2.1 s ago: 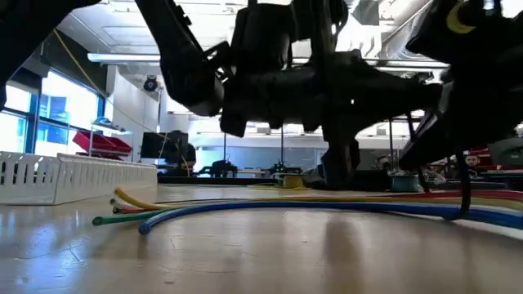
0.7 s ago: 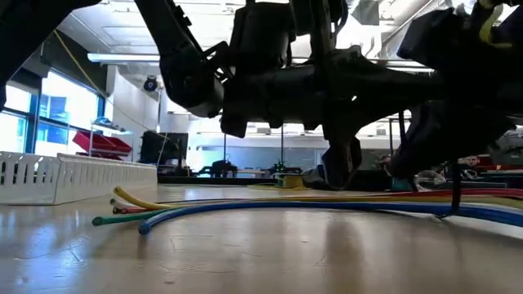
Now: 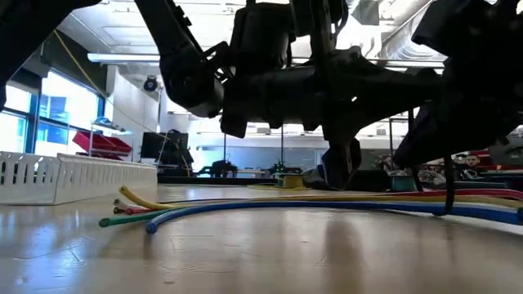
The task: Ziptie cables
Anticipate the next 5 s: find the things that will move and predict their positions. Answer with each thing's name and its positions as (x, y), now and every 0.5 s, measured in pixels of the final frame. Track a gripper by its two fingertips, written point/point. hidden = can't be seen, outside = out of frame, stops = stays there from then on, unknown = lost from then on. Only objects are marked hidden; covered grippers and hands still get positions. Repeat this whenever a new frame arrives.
black zip tie: (431, 159) (434, 161) (437, 161) (431, 160) (431, 156) (423, 146) (430, 158) stops
left gripper: (444, 80)/(443, 87) (444, 81)/(444, 88) (445, 82)/(444, 88) (445, 82)/(444, 88) (445, 81)/(444, 88) (441, 82)/(440, 90) (441, 89)/(440, 98) (442, 85)/(441, 94) stops
right gripper: (394, 160)/(400, 167) (393, 157)/(400, 165) (397, 165)/(405, 172) (391, 163)/(398, 169) (390, 154)/(397, 161) (377, 130)/(384, 137) (382, 123)/(390, 130) (385, 126)/(394, 133) (391, 134)/(401, 142) (400, 147)/(410, 157) (398, 142)/(407, 149)

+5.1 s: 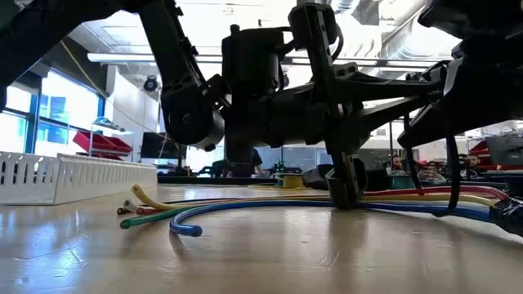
black zip tie: (431, 157) (434, 155) (437, 156) (440, 158) (439, 157) (439, 155) (440, 151) (444, 153) (443, 153) (446, 159) (447, 160)
left gripper: (443, 84)/(442, 93) (443, 86)/(442, 95) (443, 89)/(442, 98) (444, 90)/(443, 100) (444, 90)/(443, 100) (444, 89)/(443, 99) (445, 92)/(444, 101) (444, 96)/(443, 103) stops
right gripper: (398, 141)/(406, 148) (391, 121)/(399, 127) (394, 119)/(402, 126) (398, 137)/(409, 145) (413, 168)/(422, 175) (403, 164)/(411, 170) (402, 142)/(410, 148) (406, 134)/(414, 140) (404, 120)/(411, 127) (408, 131)/(414, 138) (418, 147)/(426, 154)

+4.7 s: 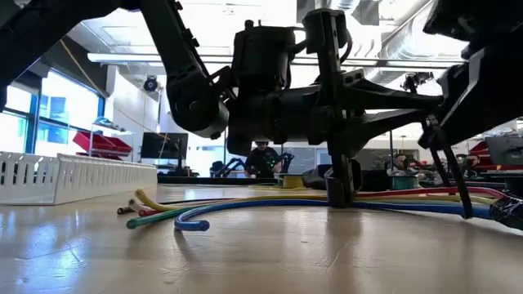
black zip tie: (446, 159) (447, 160) (447, 155) (454, 159) (462, 160) (487, 165) (473, 177) (455, 178) (454, 177) stops
left gripper: (443, 99)/(442, 105) (443, 99)/(442, 107) (444, 101)/(443, 108) (448, 105)/(447, 112) (462, 107)/(460, 117) (521, 146)/(521, 158) (512, 182)/(508, 194) (495, 191)/(491, 202) (490, 181)/(488, 191) (490, 173)/(488, 183) (486, 169)/(483, 179)
right gripper: (418, 142)/(427, 149) (418, 150)/(426, 157) (407, 128)/(414, 135) (403, 125)/(412, 132) (429, 108)/(461, 109) outside (496, 91)/(521, 100) (464, 111)/(506, 149) (441, 147)/(474, 170) (459, 165)/(476, 176) (473, 161)/(485, 170)

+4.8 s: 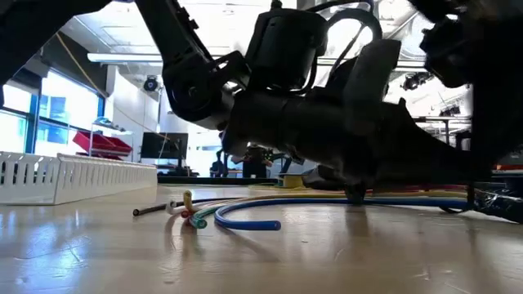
multicolored cable bundle: (345, 201) (340, 200) (337, 200) (337, 200) (337, 199) (334, 199) (335, 199) (335, 199) (333, 198) (331, 198) (329, 198)
black zip tie: (458, 172) (449, 173) (445, 174) (447, 174) (446, 173) (437, 172) (442, 173) (442, 171) (438, 168) (433, 167) (426, 167)
left gripper: (490, 168)/(488, 178) (480, 171)/(477, 181) (473, 173)/(470, 182) (473, 173)/(470, 182) (474, 165)/(471, 174) (462, 168)/(459, 176) (467, 171)/(463, 180) (466, 167)/(463, 175) (459, 162)/(456, 170) (452, 160)/(449, 167) (447, 159)/(444, 166)
right gripper: (475, 172)/(483, 178) (469, 144)/(487, 159) (461, 135)/(484, 153) (449, 156)/(472, 166) (494, 158)/(507, 162) outside (434, 153)/(467, 169) (456, 166)/(475, 172) (499, 157)/(504, 161) outside outside

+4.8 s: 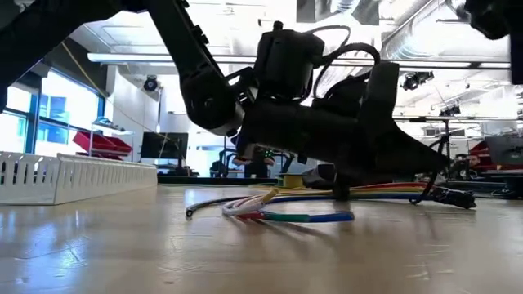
black zip tie: (430, 167) (420, 167) (411, 167) (402, 168) (399, 169) (394, 166) (390, 161) (386, 156) (386, 156) (386, 157) (385, 160)
left gripper: (450, 159)/(447, 167) (442, 158)/(439, 165) (433, 156)/(431, 163) (426, 158)/(423, 164) (421, 171)/(418, 178) (412, 143)/(409, 149) (404, 120)/(400, 126) (397, 118)/(393, 124) (397, 121)/(393, 128) (395, 125)/(391, 133) (390, 138)/(386, 145)
right gripper: outside outside outside (412, 135)/(429, 151) (418, 147)/(428, 153) (421, 150)/(428, 152) (415, 143)/(421, 145) (403, 132)/(409, 135) (401, 131)/(408, 133) (403, 132)/(412, 137) (421, 148)/(435, 160)

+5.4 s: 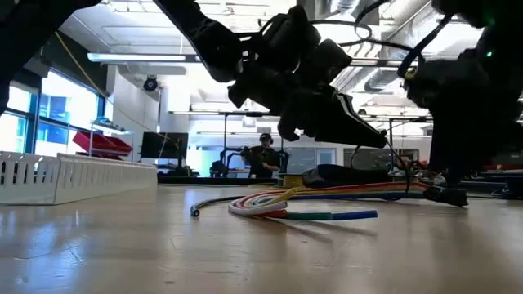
multicolored cable bundle: (325, 197) (324, 197) (330, 183) (327, 171) (320, 172) (330, 184) (336, 198) (345, 202) (351, 203) (351, 204) (355, 205)
black zip tie: (383, 161) (379, 164) (359, 160) (335, 158) (313, 160) (307, 162) (305, 159) (310, 156) (315, 156) (317, 159) (319, 162)
left gripper: (387, 140)/(383, 147) (383, 146)/(380, 153) (370, 147)/(365, 153) (351, 151)/(345, 157) (328, 155)/(321, 161) (321, 152)/(315, 158) (321, 138)/(316, 144) (330, 123)/(327, 129) (338, 121)/(336, 129) (345, 129)/(341, 136) (352, 135)/(347, 141)
right gripper: (432, 171)/(452, 184) (445, 199)/(455, 202) (426, 163)/(435, 166) (410, 136)/(417, 139) (402, 126)/(409, 128) (410, 140)/(420, 144) (406, 130)/(415, 133) (368, 117)/(373, 121) (345, 126)/(351, 130) (347, 131)/(353, 136) (351, 133)/(358, 138)

